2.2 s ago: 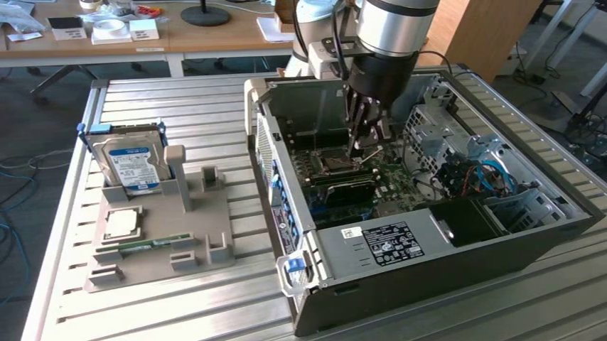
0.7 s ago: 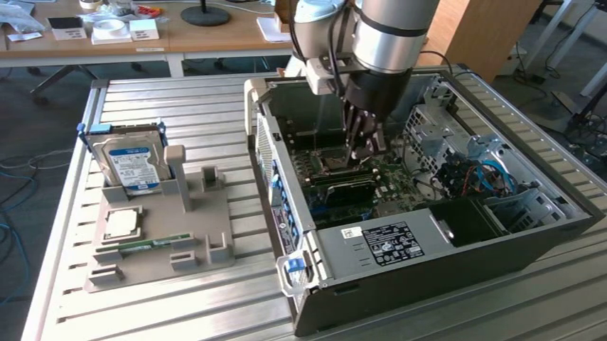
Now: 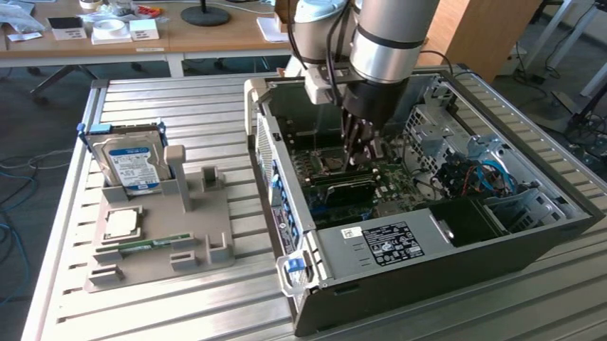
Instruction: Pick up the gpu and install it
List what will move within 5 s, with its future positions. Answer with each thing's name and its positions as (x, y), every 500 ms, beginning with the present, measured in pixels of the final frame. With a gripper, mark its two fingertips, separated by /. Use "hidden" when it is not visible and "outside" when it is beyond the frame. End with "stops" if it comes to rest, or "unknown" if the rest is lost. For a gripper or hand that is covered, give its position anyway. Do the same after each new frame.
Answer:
gripper: (349, 168)/(349, 168) (348, 172)/(348, 172) (347, 174)/(347, 174) (346, 173)/(347, 173) (346, 173)/(346, 173) (345, 176)/(345, 176) stops

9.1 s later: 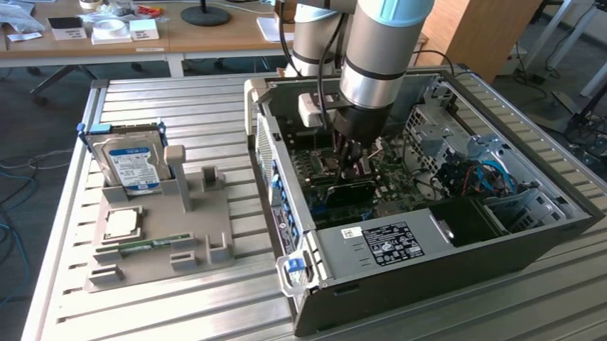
gripper: (341, 180)/(341, 180) (341, 180)/(341, 181) (341, 181)/(341, 181) (340, 181)/(340, 181) (340, 181)/(340, 181) (340, 181)/(340, 181) (340, 181)/(340, 181) (340, 180)/(340, 180) (341, 177)/(341, 177) (342, 173)/(342, 173) (344, 167)/(344, 167)

